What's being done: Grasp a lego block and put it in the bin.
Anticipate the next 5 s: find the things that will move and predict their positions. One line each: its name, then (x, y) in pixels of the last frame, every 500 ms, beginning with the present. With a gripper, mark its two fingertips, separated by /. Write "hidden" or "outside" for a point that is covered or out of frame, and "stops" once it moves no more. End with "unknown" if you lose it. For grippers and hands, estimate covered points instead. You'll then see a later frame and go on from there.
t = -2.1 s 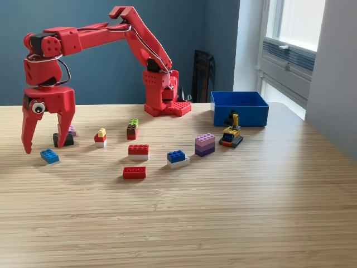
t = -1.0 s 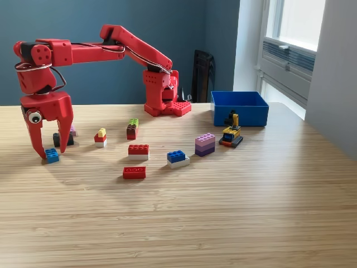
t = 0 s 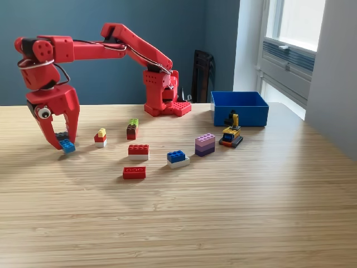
light blue lego brick: (67, 146) (112, 90) (202, 83) (239, 79) (242, 76) (229, 108) hidden hidden hidden hidden hidden
gripper: (70, 146)/(65, 148) (106, 95)/(101, 95) (211, 85)/(213, 86) (240, 80)/(244, 81) (239, 79)/(244, 80) (239, 80)/(251, 82) (237, 80)/(238, 81) (202, 88)/(202, 88) (201, 93)/(201, 93) (197, 96)/(197, 96) (159, 114)/(159, 114)

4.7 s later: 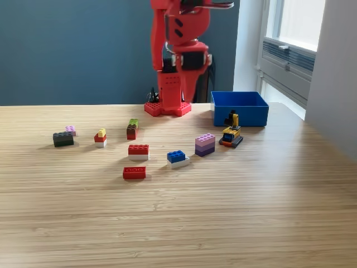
red and white lego block: (139, 152) (139, 152) (139, 152) (139, 152) (139, 152) (139, 152) (139, 152) (139, 151) (146, 146) (181, 121) (215, 97)
gripper: (189, 103)/(189, 103) (144, 114)/(144, 115) (126, 114)/(123, 118) (121, 118)/(115, 122) (122, 119)/(117, 124) (131, 125)/(127, 132) (135, 136)/(132, 144) (143, 148)/(141, 159) (144, 154)/(144, 157) (153, 138)/(153, 141) (208, 99)/(210, 100)

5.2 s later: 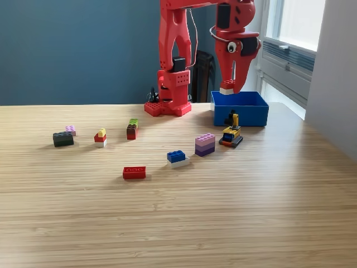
red and white lego block: (229, 87) (250, 89) (248, 108) (244, 108) stops
gripper: (232, 92)/(235, 93) (248, 89)/(252, 90) (247, 87)/(263, 92) (252, 85)/(255, 86) (221, 97)/(221, 97) (216, 98)/(216, 98) (205, 98)/(205, 98) (170, 100)/(170, 100) (119, 104)/(119, 104) (93, 103)/(93, 103) (92, 115)/(89, 117)

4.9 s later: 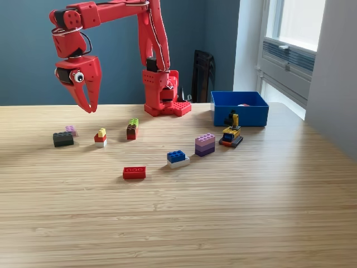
pink lego brick: (71, 131) (71, 131) (71, 131) (71, 131) (71, 131) (75, 130) (78, 130) (88, 121) (109, 105) (183, 97) (234, 99)
gripper: (92, 113)/(92, 113) (84, 117)/(73, 121) (77, 122)/(65, 125) (74, 126)/(62, 128) (76, 130)/(65, 132) (78, 130)/(70, 132) (78, 130)/(69, 132) (87, 128)/(83, 130) (90, 95)/(86, 96) (177, 102)/(177, 104) (248, 90)/(252, 92)

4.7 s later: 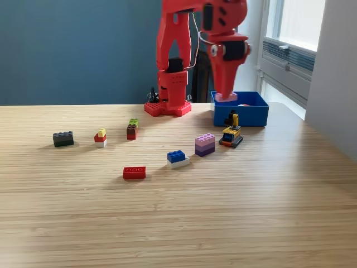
pink lego brick: (226, 97) (239, 101) (252, 105) (259, 107) stops
gripper: (218, 98)/(220, 100) (250, 88)/(254, 89) (249, 87)/(261, 91) (253, 86)/(254, 86) (206, 95)/(206, 95) (203, 95)/(203, 95) (192, 98)/(192, 98) (127, 108)/(127, 108) (79, 110)/(75, 114) (83, 123)/(71, 128) (80, 129)/(68, 134)

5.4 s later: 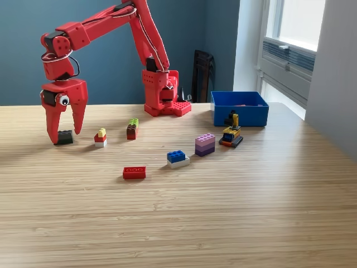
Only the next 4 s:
dark grey and green lego block: (63, 137) (67, 137) (71, 136) (72, 136) (76, 135) (91, 128) (118, 111) (210, 111) (252, 102)
gripper: (76, 137)/(60, 143) (70, 137)/(54, 141) (67, 136)/(62, 138) (70, 138)/(65, 140) (70, 138)/(65, 139) (82, 128)/(78, 130) (106, 109)/(102, 110) (196, 117)/(196, 120) (249, 104)/(252, 107)

